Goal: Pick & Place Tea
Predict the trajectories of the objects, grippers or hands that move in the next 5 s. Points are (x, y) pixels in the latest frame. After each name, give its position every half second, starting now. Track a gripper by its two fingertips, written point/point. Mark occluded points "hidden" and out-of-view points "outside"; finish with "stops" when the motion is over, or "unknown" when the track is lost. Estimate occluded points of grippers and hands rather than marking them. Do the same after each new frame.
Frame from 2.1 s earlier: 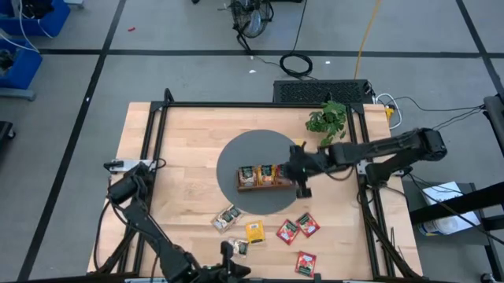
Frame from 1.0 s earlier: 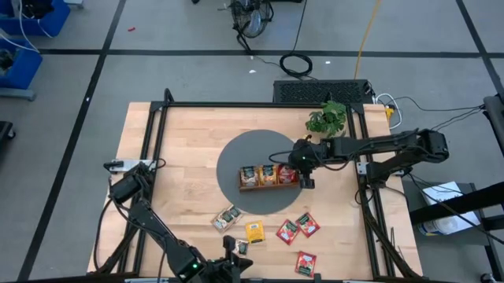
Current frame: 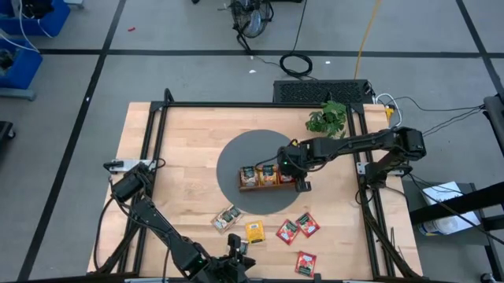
grey tea bag: (238, 248) (238, 248) (238, 248) (238, 248) (238, 248) (237, 245) (235, 239) (231, 232) stops
robot's left gripper: (257, 261)/(257, 263) (256, 260)/(256, 262) (257, 261)/(257, 261) (255, 261)/(255, 262) (248, 264)/(248, 266) (239, 254)/(240, 255) (232, 241)/(232, 242) (233, 237)/(233, 238) (249, 245)/(249, 246) (251, 243)/(251, 245) (247, 234)/(246, 241)
robot's right gripper: (291, 172)/(291, 172) (287, 173)/(287, 171) (289, 156)/(290, 149) (294, 212)/(291, 205) (297, 210)/(297, 210) (289, 224)/(289, 224) (280, 237)/(280, 237) (277, 239)/(277, 239) (265, 237)/(265, 237) (266, 233)/(265, 230) (268, 234)/(265, 228)

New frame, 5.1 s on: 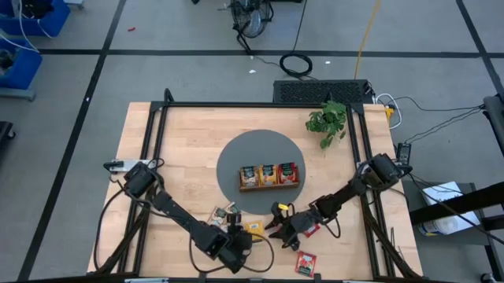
yellow tea bag: (254, 232) (257, 231) (261, 229) (263, 226) (272, 220) (284, 226) (286, 230) (284, 230) (280, 230) (278, 230) (274, 230)
robot's left gripper: (245, 232)/(245, 239) (249, 228)/(249, 235) (253, 227)/(254, 233) (249, 228)/(250, 235) (246, 226)/(247, 233) (261, 240)/(262, 249) (270, 229)/(272, 240) (272, 225)/(275, 241) (275, 229)/(275, 233) (273, 231)/(273, 231) (270, 230)/(270, 230)
robot's right gripper: (267, 233)/(264, 226) (269, 229)/(266, 222) (270, 229)/(266, 222) (269, 224)/(269, 223) (273, 224)/(273, 224) (279, 228)/(279, 228) (285, 235)/(285, 235) (284, 230)/(284, 230) (281, 230)/(281, 230) (281, 231)/(281, 230) (281, 238)/(278, 224)

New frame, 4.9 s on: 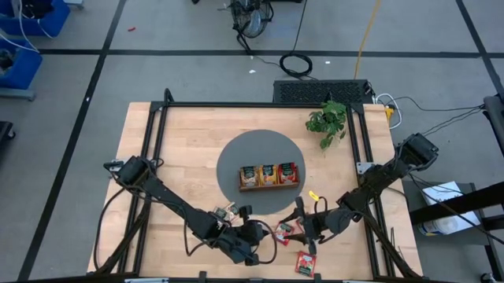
yellow tea bag: (274, 230) (276, 228) (277, 228) (280, 224) (283, 204) (278, 177) (271, 170) (268, 172) stops
robot's left gripper: (270, 232)/(270, 232) (270, 229)/(270, 229) (269, 229)/(269, 229) (265, 232)/(266, 238) (249, 235)/(250, 241) (244, 227)/(245, 228) (245, 227)/(245, 228) (245, 228)/(245, 228) (245, 227)/(245, 229) (245, 227)/(245, 229) (237, 248)/(237, 248)
robot's right gripper: (282, 237)/(279, 223) (274, 230)/(272, 217) (271, 231)/(271, 229) (274, 232)/(274, 232) (281, 202)/(281, 202) (276, 173)/(276, 173) (268, 171)/(268, 171) (267, 170)/(267, 170) (267, 172)/(267, 168) (270, 183)/(269, 176) (283, 223)/(283, 223)

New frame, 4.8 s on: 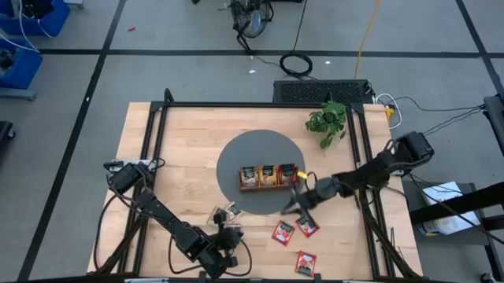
red tea bag: (287, 171) (287, 171) (287, 171) (287, 171) (289, 167) (291, 162) stops
grey tea bag: (231, 232) (231, 232) (232, 231) (235, 227) (240, 224) (245, 223) (249, 224) (248, 223) (251, 222) (255, 222) (259, 220)
robot's left gripper: (244, 233)/(244, 234) (228, 245)/(228, 245) (222, 241)/(222, 241) (226, 236)/(226, 237) (231, 235)/(231, 235) (232, 235)/(232, 236) (242, 242)/(242, 242) (248, 229)/(248, 229) (244, 230)/(244, 230) (248, 229)/(248, 229) (251, 227)/(252, 228)
robot's right gripper: (278, 212)/(278, 212) (274, 232)/(274, 232) (252, 231)/(251, 231) (249, 229)/(247, 224) (255, 226)/(255, 219) (255, 219)/(255, 212) (255, 222)/(255, 215) (257, 228)/(256, 219) (261, 222)/(261, 214) (263, 224)/(263, 216) (264, 220)/(264, 218)

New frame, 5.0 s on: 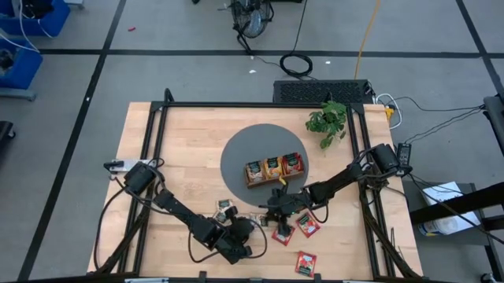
grey tea bag: (259, 220) (263, 228) (263, 234) (266, 230) (268, 226) (268, 227) (268, 230) (270, 229) (273, 227) (278, 221) (280, 217)
robot's left gripper: (251, 227)/(252, 228) (260, 235)/(260, 238) (268, 231)/(269, 235) (265, 222)/(268, 237) (264, 217)/(267, 231) (266, 220)/(268, 230) (264, 230)/(264, 232) (265, 231)/(265, 232) (273, 226)/(274, 227) (275, 220)/(276, 222) (277, 216)/(278, 218)
robot's right gripper: (264, 220)/(264, 218) (269, 221)/(269, 221) (284, 223)/(284, 223) (278, 223)/(278, 223) (274, 225)/(274, 225) (273, 226)/(273, 226) (271, 230)/(270, 228) (292, 234)/(290, 227) (289, 227)/(287, 217) (284, 221)/(282, 212) (281, 219)/(280, 215)

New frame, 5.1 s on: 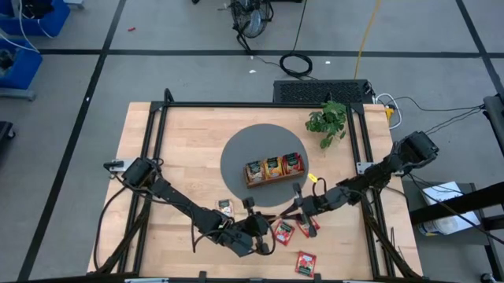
grey tea bag: (280, 216) (273, 207) (266, 197) (258, 178) (254, 167) stops
robot's left gripper: (277, 216)/(278, 218) (273, 222)/(274, 232) (253, 243)/(253, 256) (247, 251)/(246, 263) (233, 249)/(233, 261) (234, 246)/(235, 258) (234, 246)/(235, 258) (234, 245)/(235, 257) (240, 229)/(242, 234) (239, 198)/(240, 198) (235, 183)/(236, 184)
robot's right gripper: (280, 217)/(280, 216) (281, 216)/(281, 216) (278, 205)/(278, 205) (263, 173)/(263, 173) (258, 164)/(258, 164) (257, 168)/(257, 168) (258, 170)/(257, 169) (262, 164)/(261, 157) (289, 165)/(289, 164) (301, 155)/(301, 155) (308, 153)/(308, 153)

